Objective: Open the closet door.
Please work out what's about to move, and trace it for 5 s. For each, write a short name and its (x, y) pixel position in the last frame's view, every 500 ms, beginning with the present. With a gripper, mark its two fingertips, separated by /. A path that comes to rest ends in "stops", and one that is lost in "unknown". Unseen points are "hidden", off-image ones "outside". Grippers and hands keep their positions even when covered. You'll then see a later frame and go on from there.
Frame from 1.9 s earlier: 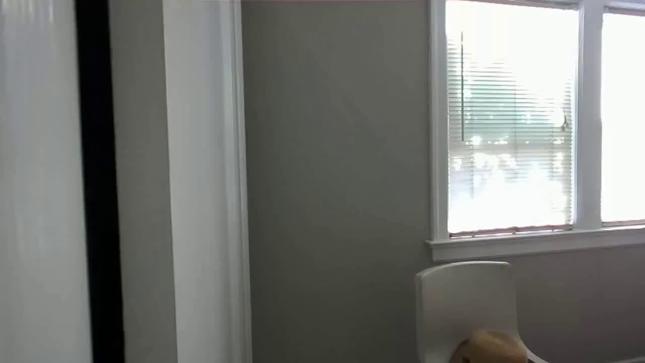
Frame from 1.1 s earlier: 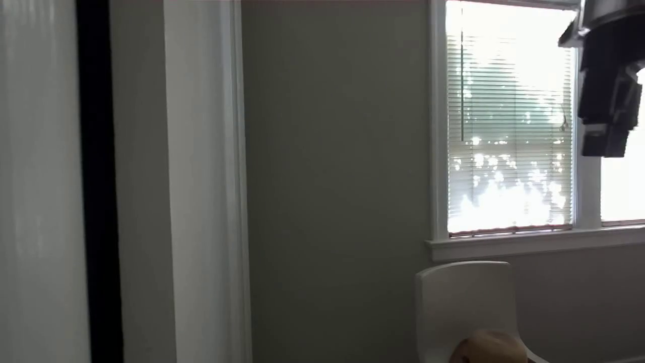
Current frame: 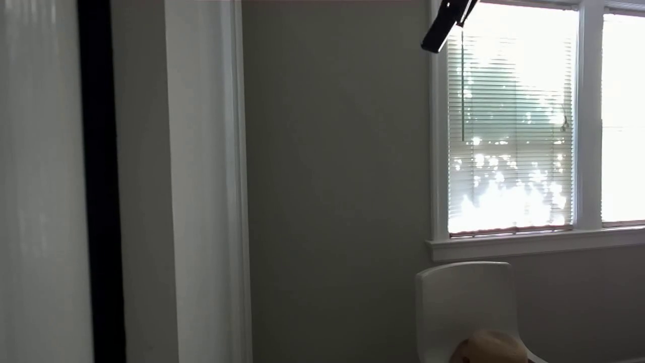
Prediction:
black robot gripper: (431, 50)/(427, 45) (415, 37)/(410, 32) (393, 25)/(388, 20) (337, 18)/(337, 13) (281, 10)/(285, 6) (237, 4)/(244, 0) outside outside outside outside outside

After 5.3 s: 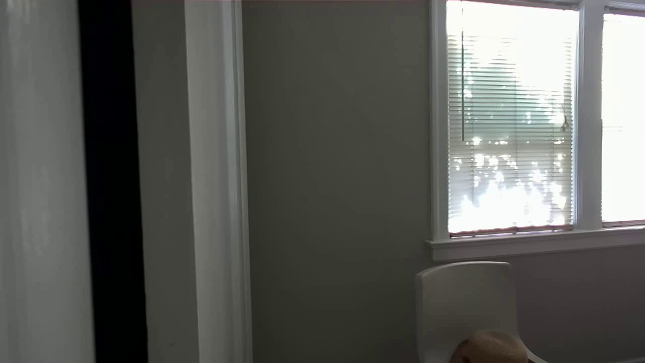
white closet door with glass knob: (184, 181) (224, 181) (261, 181) (267, 181) (266, 181) (266, 181) (266, 181) (266, 181) (266, 181) (268, 181) (274, 181)

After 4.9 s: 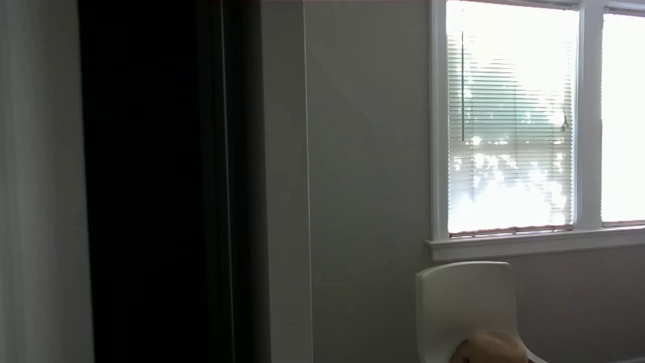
white closet door with glass knob: (271, 181) (281, 181) (292, 181) (296, 181) (296, 181) (296, 181) (297, 181) (306, 181) (317, 181) (327, 181) (333, 181)

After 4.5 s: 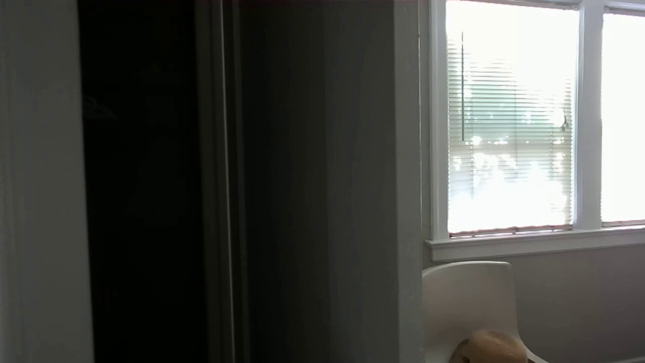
white closet door with glass knob: (326, 181) (333, 181) (339, 181) (345, 181) (350, 181) (354, 181) (357, 181) (360, 181) (362, 181) stops
black robot gripper: outside outside outside outside (435, 1)/(492, 0) (446, 7)/(503, 3) (462, 16)/(517, 7) (476, 25)/(531, 12) (483, 34)/(534, 23) (491, 42)/(538, 34) (499, 49)/(543, 41)

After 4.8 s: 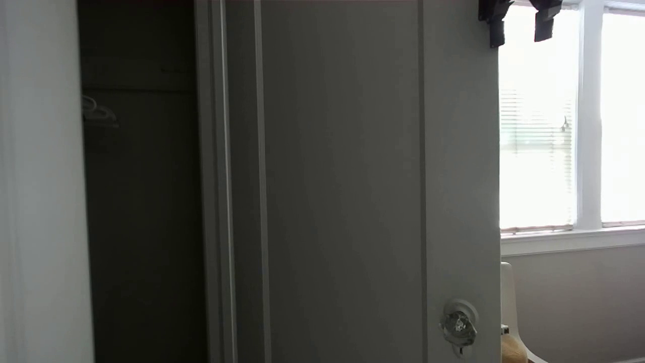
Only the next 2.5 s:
black robot gripper: (497, 46)/(543, 39) (502, 52)/(542, 44) (508, 57)/(540, 50) (513, 63)/(539, 54) outside outside

